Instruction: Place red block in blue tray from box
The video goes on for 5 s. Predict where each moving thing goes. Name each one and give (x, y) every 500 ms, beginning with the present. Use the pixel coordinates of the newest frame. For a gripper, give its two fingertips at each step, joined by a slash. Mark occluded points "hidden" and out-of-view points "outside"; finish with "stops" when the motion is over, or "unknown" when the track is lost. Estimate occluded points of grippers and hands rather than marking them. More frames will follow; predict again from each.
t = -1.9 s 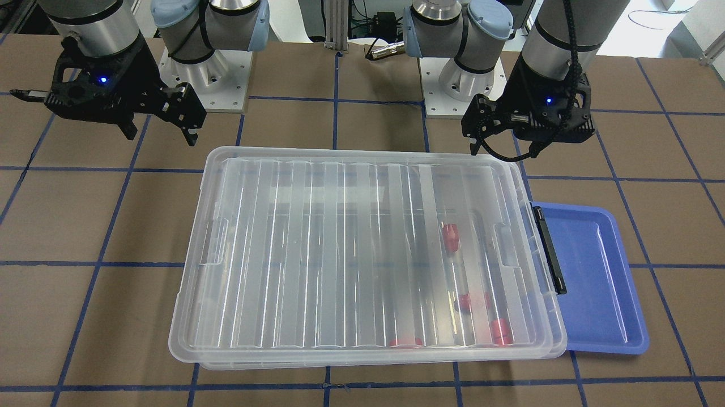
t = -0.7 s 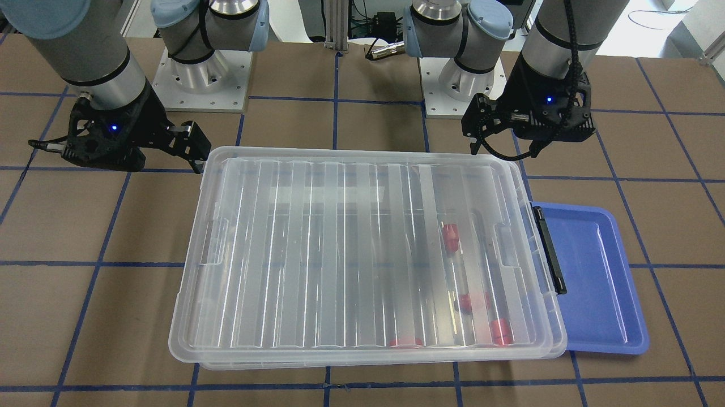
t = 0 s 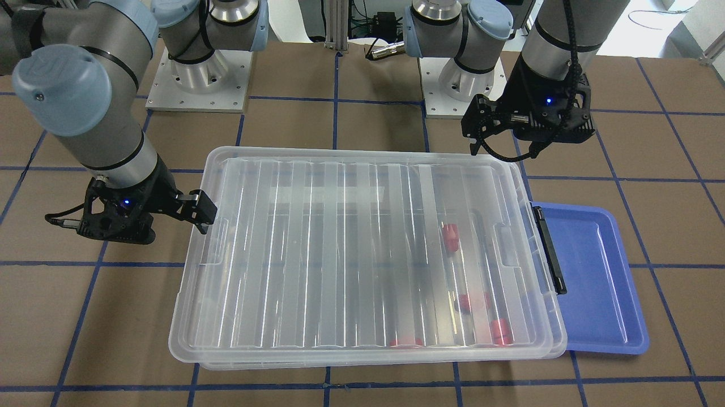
clear plastic box lid: (366, 251) (366, 251) (365, 251) (345, 252) (325, 254) (304, 254) (283, 254) (262, 254) (247, 254) (238, 253) (237, 253)
robot's left gripper: (528, 155)/(475, 152) (528, 155)/(475, 152) (528, 155)/(475, 153) (528, 155)/(474, 153) (528, 155)/(474, 153) (528, 156)/(474, 153) (525, 159)/(472, 157) (520, 166)/(469, 164) (509, 185)/(460, 183) (493, 202)/(449, 200) (483, 213)/(441, 211)
robot's right gripper: (203, 227)/(152, 222) (206, 236)/(156, 231) (204, 238)/(154, 233) (195, 240)/(145, 234) (172, 242)/(121, 233) (143, 244)/(93, 234) (116, 244)/(65, 236) (98, 242)/(45, 235) (80, 240)/(26, 233) (73, 239)/(18, 232) (72, 237)/(16, 231)

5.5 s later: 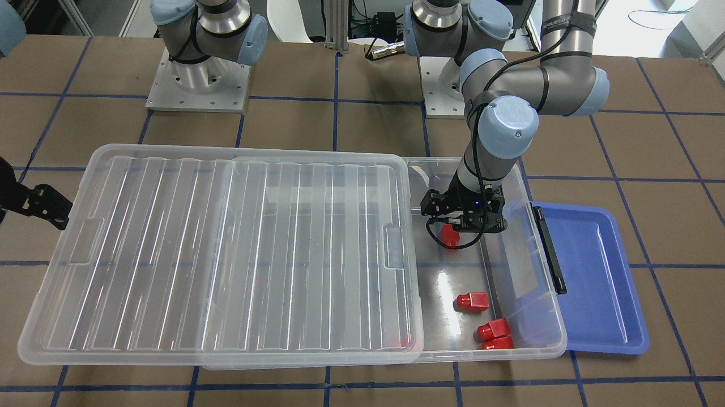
red block: (451, 236) (451, 237) (452, 239) (452, 240) (469, 233) (494, 228) (542, 230) (608, 251) (603, 272) (586, 273) (582, 273)
robot's left gripper: (470, 223)/(430, 222) (467, 228)/(428, 228) (462, 231)/(430, 231) (455, 237)/(441, 237) (469, 234)/(453, 234) (498, 219)/(481, 219) (564, 219)/(547, 218) (614, 244)/(596, 241) (610, 267)/(595, 264) (593, 269)/(578, 267) (597, 269)/(572, 265)
robot's right gripper: (55, 210)/outside (100, 181)/(34, 180) (123, 178)/(57, 177) (121, 179)/(55, 177) (122, 178)/(56, 177) (122, 180)/(56, 178) (114, 183)/(47, 181) (76, 192)/(11, 187) (29, 209)/outside (21, 221)/outside (49, 231)/outside

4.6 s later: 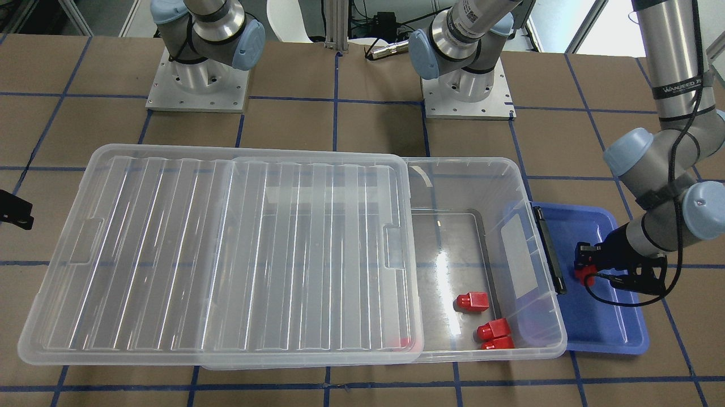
clear plastic box lid: (236, 253) (236, 253) (240, 253) (254, 253) (274, 253) (299, 252) (323, 252) (348, 252) (362, 251) stops
robot's left gripper: (591, 269)/(577, 266) (600, 268)/(572, 264) (618, 250)/(582, 245) (616, 222)/(574, 217) (578, 198)/(530, 195) (536, 179)/(482, 175) (514, 164)/(459, 161) (520, 159)/(465, 157) stops
robot's right gripper: (25, 223)/outside (51, 232)/outside (64, 233)/(9, 234) (77, 233)/(22, 236) (105, 233)/(50, 239) (126, 233)/(73, 239) (152, 233)/(99, 238) (177, 232)/(125, 235) (193, 231)/(142, 234) (194, 231)/(143, 233) (183, 216)/(130, 218)

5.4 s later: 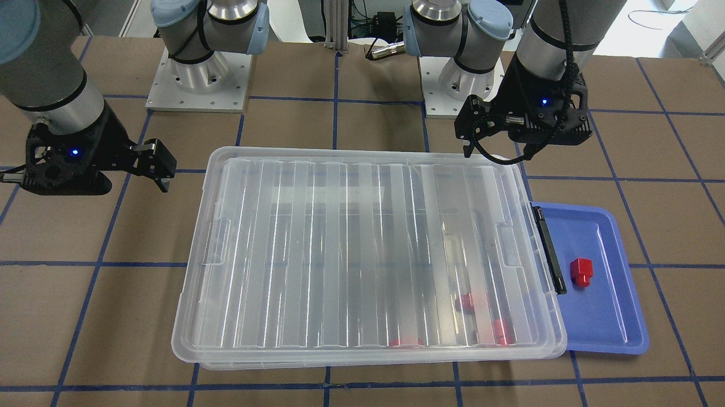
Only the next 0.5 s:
robot's right gripper: (166, 188)/(108, 188) (165, 168)/(105, 168)

